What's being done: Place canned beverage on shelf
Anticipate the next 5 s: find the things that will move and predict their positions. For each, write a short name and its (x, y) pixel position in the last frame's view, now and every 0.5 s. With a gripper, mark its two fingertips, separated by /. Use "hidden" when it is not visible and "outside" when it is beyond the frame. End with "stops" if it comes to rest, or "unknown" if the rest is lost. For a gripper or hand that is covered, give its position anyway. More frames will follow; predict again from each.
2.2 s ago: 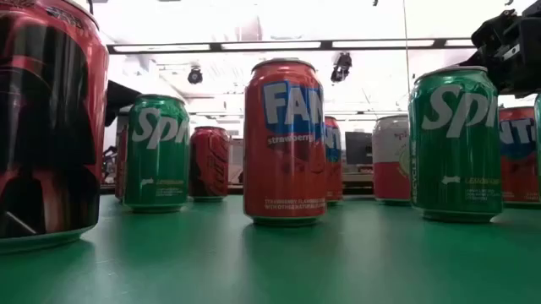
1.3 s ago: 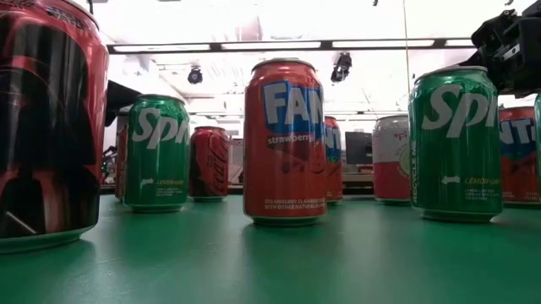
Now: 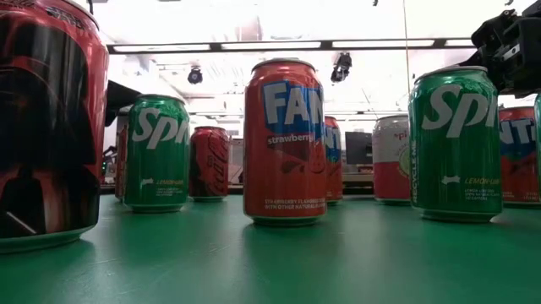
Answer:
robot's left gripper: (141, 100)/(141, 100) (145, 72)/(145, 72) outside outside (185, 36)/(185, 36) (134, 87)/(134, 87) (138, 102)/(138, 100) (141, 106)/(134, 105) (140, 116)/(134, 117) (144, 119)/(139, 119) (147, 119)/(143, 118)
robot's right gripper: (421, 96)/(421, 96) (419, 89)/(419, 89) (414, 38)/(414, 38) (394, 27)/(394, 27) (394, 33)/(394, 33) (397, 40)/(397, 40) (397, 40)/(397, 40) (396, 39)/(396, 39) (395, 29)/(395, 29) stops

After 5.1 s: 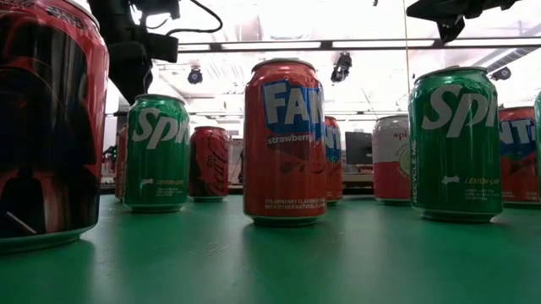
red strawberry Fanta can: (135, 163) (135, 163) (135, 163) hidden hidden (170, 88) (207, 55) (244, 34) (265, 36) (273, 25) (291, 25)
robot's left gripper: (147, 119)/(143, 118) (143, 125)/(140, 125) (144, 140)/(142, 142) (145, 140)/(144, 142) (151, 116)/(150, 116) (167, 69)/(166, 65) (201, 19)/(197, 5) (234, 23)/(229, 10) (252, 27)/(249, 14) (257, 11)/outside (280, 7)/(273, 2)
robot's right gripper: (395, 29)/(395, 29) (395, 29)/(395, 29) (395, 29)/(395, 29) (395, 29)/(395, 29) (395, 27)/(395, 27) (388, 23)/(388, 23) (359, 28)/(359, 28) (341, 42)/(341, 42) (341, 42)/(341, 42) (366, 16)/(366, 16) (405, 28)/(405, 28)

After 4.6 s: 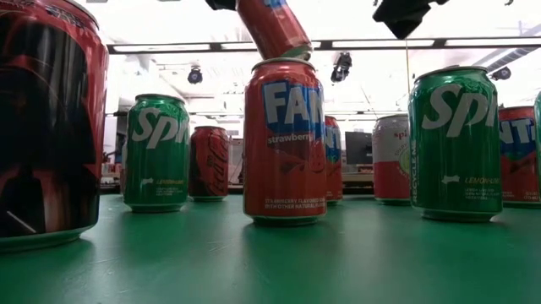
red strawberry Fanta can: (274, 23) (294, 28) (312, 47) (335, 69) (338, 109) (339, 124) (336, 129) (335, 133) (334, 136) (333, 138) (334, 140)
robot's left gripper: (259, 11)/outside (284, 13)/(276, 10) (300, 24)/(292, 23) (325, 50)/(320, 53) (331, 84)/(328, 89) (328, 99)/(324, 105) (322, 103)/(320, 108) (323, 110)/(321, 113) (323, 111)/(322, 113) (322, 114)/(321, 117) (324, 115)/(323, 118)
robot's right gripper: (377, 19)/(377, 19) (406, 26)/(406, 26) (423, 26)/(423, 27) (430, 26)/(430, 26) (435, 43)/(435, 43) stops

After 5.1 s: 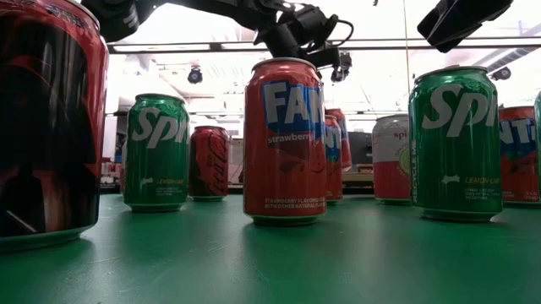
robot's left gripper: (324, 115)/(323, 118) (325, 113)/(325, 117) (321, 76)/(322, 78) (298, 24)/(297, 21) (281, 18)/(281, 17) outside (240, 20)/(240, 20) (232, 25)/(232, 25) stops
robot's right gripper: (432, 41)/(432, 41) (432, 41)/(432, 41) (407, 50)/(407, 50) (369, 57)/(369, 58) (360, 82)/(360, 82) (341, 97)/(341, 97) (343, 111)/(343, 111) (336, 124)/(336, 124) (323, 115)/(323, 115) (341, 97)/(341, 97) (338, 118)/(338, 118)

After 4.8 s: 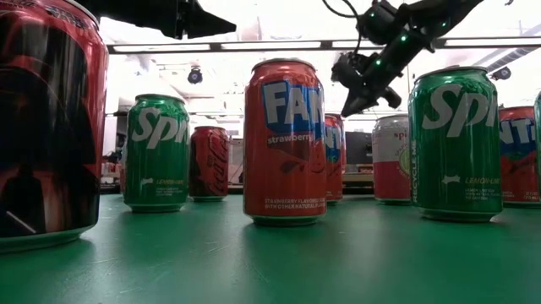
robot's right gripper: (342, 115)/(342, 115) (335, 116)/(335, 116) (337, 119)/(337, 119) (335, 114)/(335, 114) (337, 116)/(337, 116) (324, 127)/(324, 127) (320, 125)/(320, 125) (311, 122)/(311, 122) (313, 124)/(313, 124) (315, 126)/(315, 126) (313, 131)/(313, 131)

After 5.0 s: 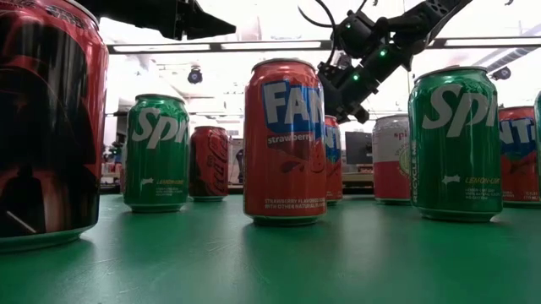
robot's right gripper: (313, 131)/(313, 131) (313, 128)/(313, 128) (312, 127)/(312, 127) (307, 124)/(307, 124) (305, 132)/(305, 132) (306, 130)/(306, 130) (307, 129)/(307, 129) (314, 138)/(314, 138) (312, 140)/(312, 140) (318, 124)/(318, 124) (321, 76)/(321, 76)

